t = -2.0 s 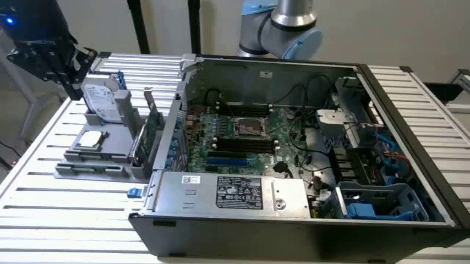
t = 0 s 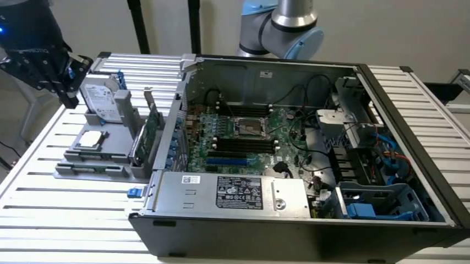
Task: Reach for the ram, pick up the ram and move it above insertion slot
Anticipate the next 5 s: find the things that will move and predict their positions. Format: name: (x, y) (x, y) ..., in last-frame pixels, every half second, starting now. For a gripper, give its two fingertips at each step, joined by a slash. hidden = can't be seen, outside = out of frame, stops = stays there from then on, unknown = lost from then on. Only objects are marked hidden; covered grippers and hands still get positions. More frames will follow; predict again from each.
gripper: (75, 106)/(74, 106) (73, 113)/(73, 113) (73, 114)/(73, 114) (73, 115)/(73, 115) (73, 115)/(72, 115) (73, 116)/(72, 116) stops

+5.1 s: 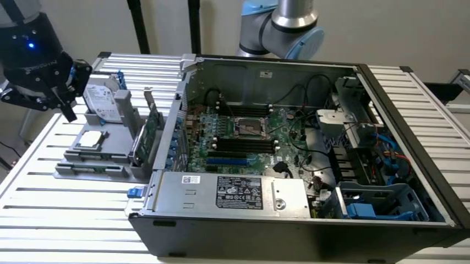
gripper: (72, 119)/(72, 119) (72, 120)/(72, 120) (72, 121)/(72, 121) (72, 121)/(72, 122) (72, 122)/(72, 122) (72, 123)/(72, 123) (72, 124)/(72, 124) (72, 124)/(72, 124) (74, 122)/(70, 126) (78, 121)/(69, 132) (80, 125)/(72, 135)

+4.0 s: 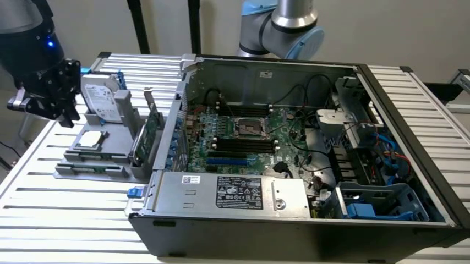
gripper: (74, 122)/(70, 126) (78, 121)/(69, 132) (80, 125)/(72, 135) (82, 128)/(74, 138) (83, 131)/(76, 142) (85, 135)/(78, 146) (85, 140)/(79, 150) (86, 144)/(80, 155) (87, 148)/(81, 159) (89, 151)/(82, 162) (89, 154)/(84, 165)

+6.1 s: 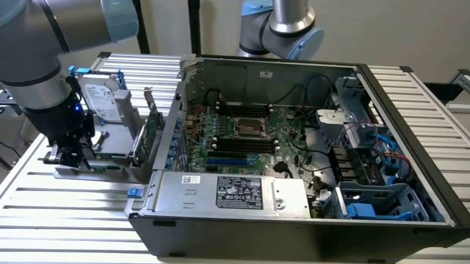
green RAM stick: (91, 169) (91, 169) (91, 169) (91, 169) (91, 169) (91, 169) (91, 169) (91, 169) (90, 167) (88, 163) (85, 157)
gripper: (91, 160)/(86, 170) (93, 162)/(89, 173) (95, 163)/(90, 174) (96, 164)/(91, 174) (96, 164)/(92, 174) (95, 167)/(93, 172) (94, 169)/(94, 170) (94, 169)/(94, 170) (93, 167)/(93, 169) (92, 165)/(91, 166) (89, 160)/(88, 161)

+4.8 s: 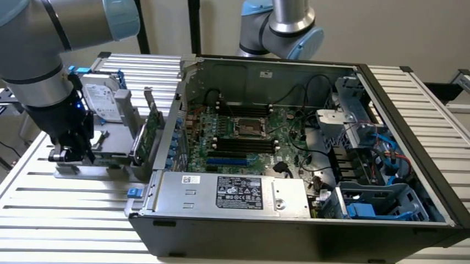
green RAM stick: (86, 160) (83, 153) (79, 146) (76, 139) (73, 133) (75, 125) (81, 117) (89, 107) (98, 98) (109, 91) (121, 83)
gripper: (90, 162)/(90, 163) (86, 156)/(86, 157) (83, 149)/(82, 150) (80, 141)/(79, 143) (79, 133)/(78, 135) (82, 125)/(81, 126) (88, 116)/(88, 117) (97, 106)/(96, 107) (107, 96)/(106, 97) (117, 86)/(117, 87) (130, 78)/(129, 79)

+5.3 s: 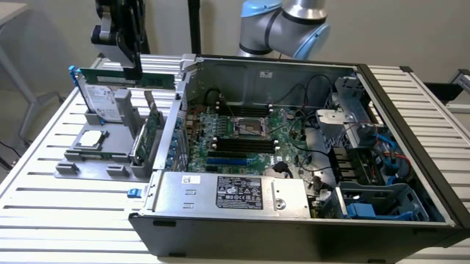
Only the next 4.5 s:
green RAM stick: (128, 79) (144, 79) (160, 79) (176, 79) (192, 79) (207, 79) (220, 79) (229, 78) (237, 77) (246, 75)
gripper: (139, 78)/(139, 80) (155, 79)/(155, 80) (171, 79)/(171, 80) (187, 79)/(187, 80) (202, 79)/(202, 80) (217, 79)/(217, 80) (230, 79)/(230, 80) (240, 78)/(240, 79) (249, 77)/(249, 78) (256, 75)/(256, 76)

